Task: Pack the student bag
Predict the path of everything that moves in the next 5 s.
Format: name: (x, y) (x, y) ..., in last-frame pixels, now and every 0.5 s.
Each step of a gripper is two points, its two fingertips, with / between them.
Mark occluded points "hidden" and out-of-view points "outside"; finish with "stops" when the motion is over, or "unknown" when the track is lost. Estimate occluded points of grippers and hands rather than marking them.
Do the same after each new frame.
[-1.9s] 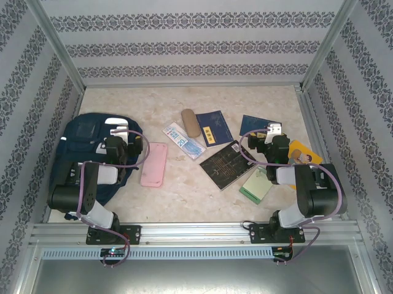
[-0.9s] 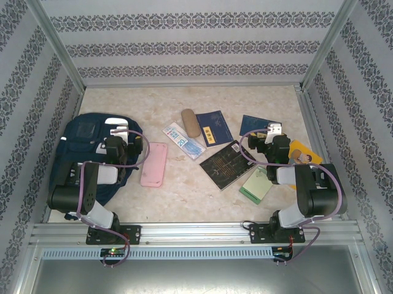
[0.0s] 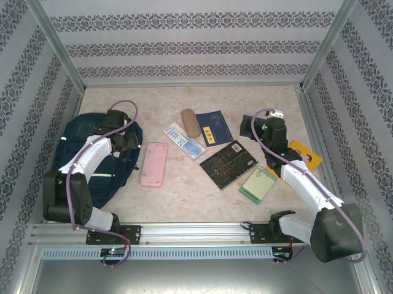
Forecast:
navy backpack: (92, 162) (92, 162) (113, 156) (134, 150) (140, 147) (140, 146) (138, 144) (134, 134) (130, 132) (128, 132) (125, 132)
pink pencil case: (154, 164) (154, 164) (168, 167) (187, 174) (194, 178) stops
white and blue plastic packet: (184, 142) (184, 142) (187, 141) (191, 140) stops
robot's left gripper: (119, 146)/(133, 142) (130, 159)/(139, 159) (149, 152)/(149, 152) (176, 127)/(183, 125) (153, 136)/(162, 134) (150, 171)/(159, 167) (148, 191)/(156, 188) (118, 179)/(124, 176) (106, 164)/(116, 158) (132, 166)/(142, 162) (129, 178)/(136, 174)
robot's right gripper: (248, 120)/(268, 127) (234, 131)/(255, 134) (229, 133)/(251, 135) (224, 133)/(246, 134) (196, 139)/(212, 137) (175, 123)/(185, 123) (177, 122)/(177, 122) (174, 122)/(174, 122) (158, 134)/(169, 134) (172, 120)/(182, 121) (172, 121)/(183, 124)

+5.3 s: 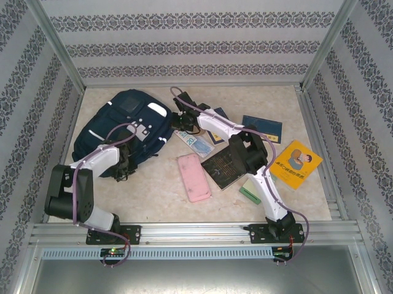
navy backpack: (123, 133) (122, 131) (120, 129) (124, 125) (133, 118) (135, 118) (131, 117) (128, 116) (130, 116) (134, 115) (141, 117)
robot's left gripper: (122, 178)/(128, 174) (117, 168)/(123, 165) (117, 169)/(123, 166) (115, 171)/(122, 168) (115, 154)/(123, 151) (132, 163)/(142, 160) (138, 155)/(148, 153) (141, 153)/(150, 152) (144, 149)/(150, 147) (139, 151)/(140, 151) (130, 153)/(130, 152)
robot's right gripper: (174, 127)/(175, 127) (173, 114)/(175, 114) (164, 131)/(175, 135) (165, 129)/(165, 129) (171, 127)/(171, 127) (172, 130)/(173, 131) (172, 131)/(172, 131) (170, 127)/(170, 127) (170, 127)/(170, 127) (172, 126)/(173, 126) (184, 113)/(190, 116)

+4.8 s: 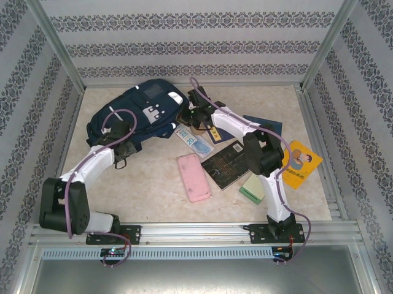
navy backpack: (137, 115) (147, 120) (151, 124) (157, 126) (154, 119) (152, 131) (152, 131) (152, 131) (152, 130) (150, 126) (149, 123)
white and blue plastic packet: (193, 139) (193, 139) (193, 139) (193, 139) (195, 138) (195, 138) (196, 138) (196, 139) (196, 138) (195, 135) (195, 131)
tan glasses case: (196, 121) (197, 119) (197, 118) (200, 115) stops
robot's left gripper: (124, 152)/(124, 151) (150, 158)/(151, 158) (163, 165)/(164, 165) (135, 165)/(136, 165) (138, 155)/(138, 155) (166, 167)/(166, 167) (168, 166)/(168, 166) (166, 165)/(166, 165) (165, 164)/(165, 164) (162, 165)/(163, 165) (136, 157)/(136, 157)
robot's right gripper: (180, 120)/(180, 120) (192, 114)/(201, 119) (175, 140)/(182, 144) (186, 135)/(186, 136) (186, 114)/(186, 114) (197, 123)/(207, 127) (177, 145)/(186, 149) (176, 149)/(186, 155) (177, 150)/(185, 156) (179, 149)/(180, 149) (181, 136)/(182, 136)

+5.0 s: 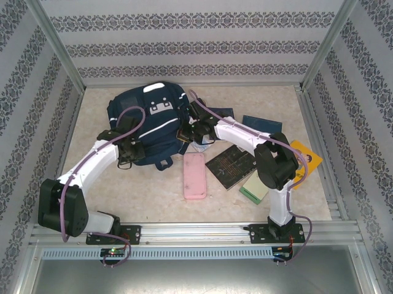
navy backpack: (149, 123) (144, 126) (140, 129) (137, 130) (137, 129) (134, 129) (131, 134) (135, 137) stops
robot's left gripper: (136, 157)/(136, 157) (147, 161)/(147, 161) (160, 167)/(161, 167) (159, 167)/(160, 167) (126, 166)/(127, 166) (116, 163)/(116, 163) (125, 173)/(129, 171) (140, 159)/(153, 154) (194, 145)/(207, 146) (202, 152)/(213, 154) (210, 145)/(221, 147)
robot's right gripper: (182, 136)/(182, 137) (181, 118)/(190, 121) (180, 141)/(190, 145) (177, 151)/(177, 151) (182, 144)/(183, 144) (178, 143)/(179, 143) (184, 133)/(185, 133) (206, 129)/(218, 132) (235, 159)/(246, 165) (234, 156)/(245, 162) (235, 151)/(247, 157)

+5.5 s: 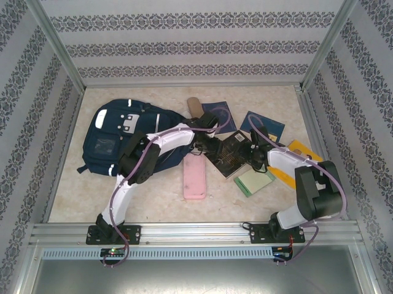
pink pencil case: (195, 176) (191, 185) stops
black paperback book: (232, 154) (230, 155) (230, 155) (230, 155) (230, 153) (226, 133) (225, 120) (220, 117) (216, 109) (215, 108) (212, 115)
robot's left gripper: (210, 150)/(219, 151) (208, 159)/(218, 159) (210, 154)/(220, 154) (213, 154)/(220, 152) (221, 152)/(223, 151) (220, 134)/(221, 132) (219, 119)/(220, 118) (212, 117)/(213, 115) (209, 110)/(210, 109) (208, 109)/(209, 107) (205, 117)/(206, 116)
robot's right gripper: (238, 154)/(250, 162) (238, 150)/(249, 156) (236, 153)/(247, 160) (236, 152)/(246, 159) (232, 149)/(242, 156) (232, 130)/(244, 142) (226, 115)/(230, 129) (227, 112)/(227, 121) (225, 111)/(225, 125) (221, 108)/(220, 121) (225, 110)/(224, 116)

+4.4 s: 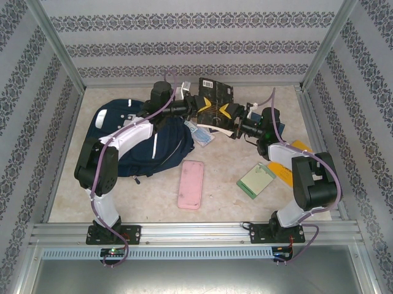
navy backpack: (135, 137) (135, 137) (135, 137) (135, 137) (134, 137) (136, 136) (141, 132) (141, 127) (143, 127) (139, 131) (136, 136)
black paperback book: (216, 106) (213, 115) (209, 119) (213, 130) (211, 133) (200, 132) (178, 129) (155, 124) (141, 127) hidden hidden
robot's left gripper: (209, 106)/(210, 104) (205, 117)/(206, 116) (199, 124)/(203, 120) (164, 134)/(174, 133) (164, 142)/(167, 143) (160, 130)/(160, 130) (144, 114)/(145, 114) (141, 108)/(142, 108) (143, 107)/(144, 107) (137, 112)/(137, 112) (133, 122)/(139, 121)
robot's right gripper: (220, 110)/(220, 123) (225, 108)/(224, 117) (221, 117)/(221, 119) (224, 126)/(225, 127) (221, 131)/(222, 132) (211, 125)/(212, 127) (185, 122)/(186, 124) (153, 120)/(154, 122) (133, 128)/(137, 132) (147, 120)/(155, 127) (193, 129)/(200, 133)

